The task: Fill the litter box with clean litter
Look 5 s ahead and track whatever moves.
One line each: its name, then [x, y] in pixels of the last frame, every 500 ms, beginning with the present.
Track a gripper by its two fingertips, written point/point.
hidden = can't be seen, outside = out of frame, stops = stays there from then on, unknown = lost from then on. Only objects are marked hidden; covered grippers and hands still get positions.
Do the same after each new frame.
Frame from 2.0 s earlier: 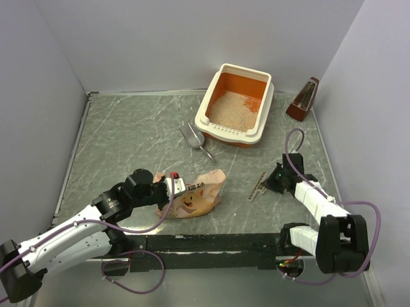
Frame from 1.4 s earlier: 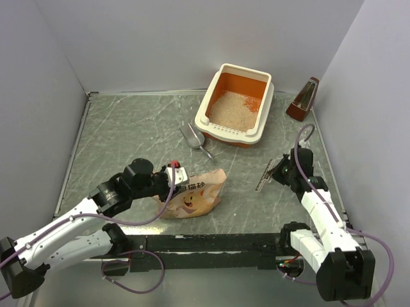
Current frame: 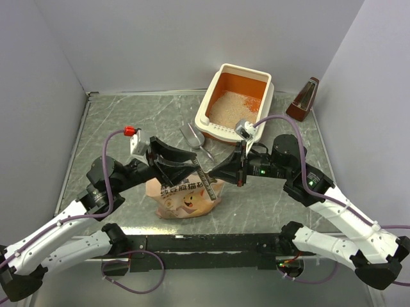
long metal bag clip: [205, 178] [209, 172] [204, 172] [201, 173] [198, 175] [195, 179] [195, 183] [198, 180] [209, 169] [219, 169] [222, 179]
robot's left gripper: [196, 154]/[199, 165] [191, 153]/[195, 164] [195, 154]/[199, 164] [196, 162]/[196, 162] [193, 165]/[193, 165] [191, 171]/[191, 171] [192, 174]/[192, 174] [192, 170]/[193, 178] [183, 171]/[188, 182] [185, 181]/[189, 190] [193, 183]/[196, 195]
robot's right gripper: [209, 173]/[209, 173] [215, 167]/[215, 167] [209, 169]/[209, 169] [207, 169]/[207, 169] [209, 181]/[213, 162] [208, 187]/[211, 165] [203, 192]/[202, 170] [201, 181]/[201, 181] [216, 166]/[216, 165] [225, 170]/[226, 168] [226, 181]/[227, 179]

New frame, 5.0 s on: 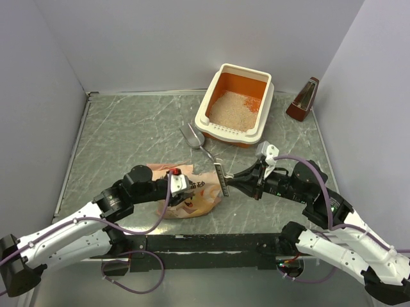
long metal bag clip: [222, 178] [223, 186] [222, 187] [220, 186] [216, 183] [206, 174] [201, 177] [198, 178] [191, 177] [190, 179] [193, 186]
robot's left gripper: [192, 183]/[195, 194] [197, 180]/[199, 191] [198, 182]/[200, 188] [192, 184]/[193, 191] [186, 189]/[188, 194] [183, 196]/[183, 196] stops
robot's right gripper: [226, 179]/[227, 177] [226, 187]/[227, 185] [226, 187]/[227, 185] [224, 186]/[225, 185] [221, 184]/[222, 182] [210, 174]/[211, 172] [206, 175]/[206, 173] [203, 177]/[203, 175] [197, 175]/[196, 173] [194, 178]/[194, 176] [197, 185]/[197, 183]

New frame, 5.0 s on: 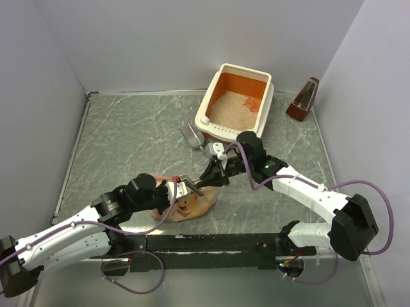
long metal bag clip: [193, 186] [197, 185] [198, 191] stops
robot's left gripper: [180, 198]/[180, 198] [180, 196]/[180, 196] [179, 194]/[180, 194] [179, 194]/[180, 194] [179, 193]/[180, 194] [179, 193]/[180, 194] [179, 192]/[179, 193] [174, 182]/[176, 187] [159, 147]/[179, 168] [155, 133]/[179, 147] [154, 130]/[179, 143]
robot's right gripper: [197, 185]/[197, 183] [200, 183]/[200, 181] [199, 190]/[198, 188] [199, 192]/[198, 190] [201, 192]/[201, 190] [202, 194]/[201, 190] [205, 201]/[206, 179] [203, 158]/[218, 138] [208, 136]/[231, 126] [218, 135]/[240, 127] [220, 132]/[244, 126]

